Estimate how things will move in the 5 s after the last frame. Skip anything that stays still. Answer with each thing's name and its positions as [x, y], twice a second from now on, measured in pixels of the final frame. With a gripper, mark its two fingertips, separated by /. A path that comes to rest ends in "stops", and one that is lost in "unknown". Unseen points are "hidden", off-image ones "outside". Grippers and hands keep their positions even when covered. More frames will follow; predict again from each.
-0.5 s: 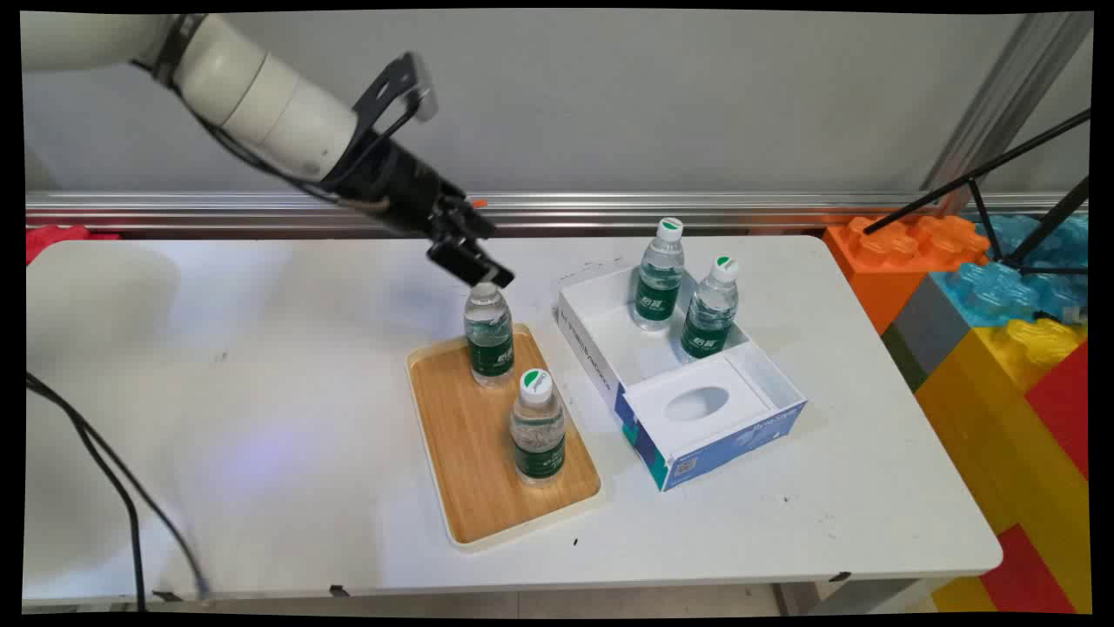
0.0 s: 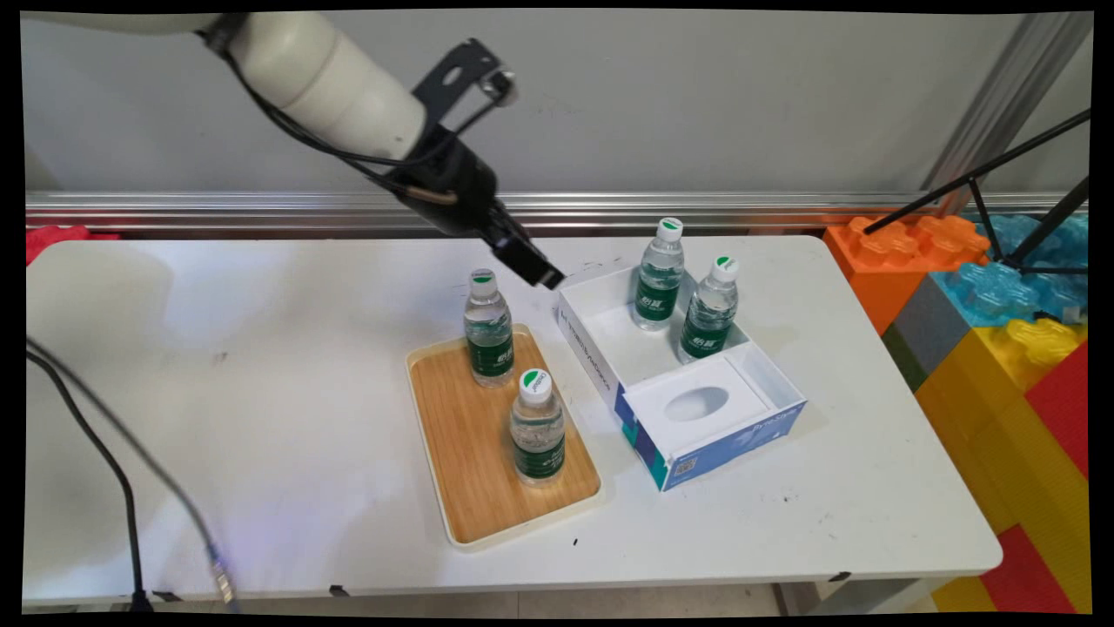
water bottle with green label: [658, 277] [658, 277] [658, 277] [658, 277] [658, 277] [657, 276] [656, 273] [656, 269] [660, 234] [637, 206] [603, 179]
black robot gripper: [557, 284]/[550, 266] [590, 284]/[581, 263] [624, 284]/[613, 260] [654, 284]/[641, 256] [671, 284]/[659, 252] [679, 282]/[666, 252] [681, 277]/[668, 250] [677, 270]/[668, 246] [681, 236]/[674, 210] [660, 208]/[653, 181] [629, 183]/[623, 155]

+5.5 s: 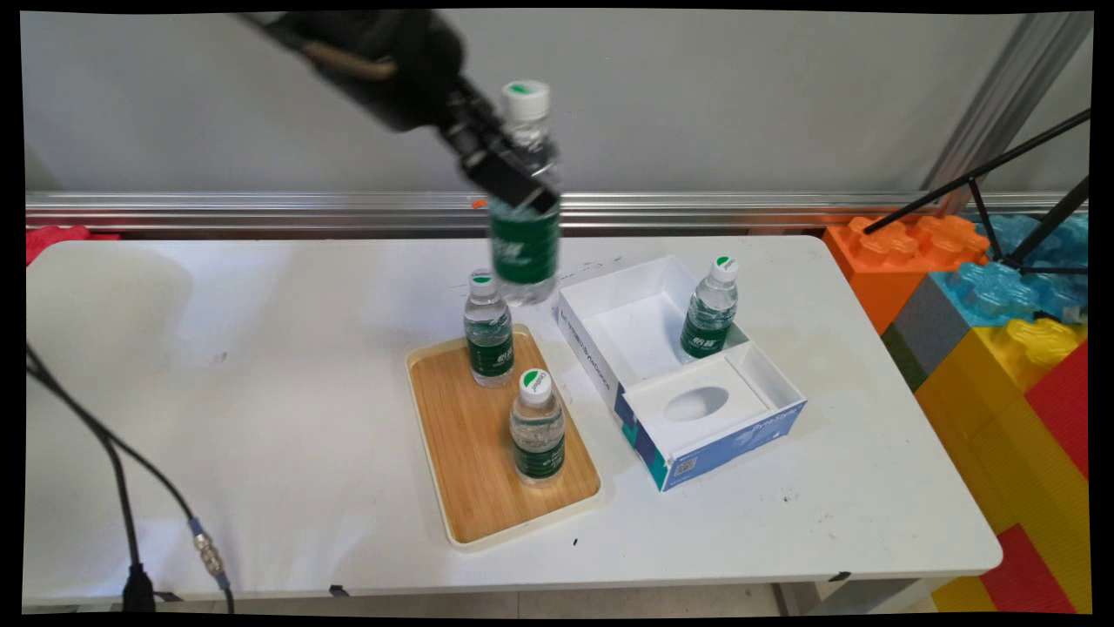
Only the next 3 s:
water bottle with green label: [524, 197] [451, 273] [411, 366] [428, 398] [447, 406] [457, 419] [458, 428]
black robot gripper: [550, 207]/[550, 171] [470, 282]/[475, 235] [425, 374]/[423, 320] [440, 410]/[440, 356] [460, 416]/[456, 362] [469, 431]/[465, 377] [468, 446]/[471, 381]

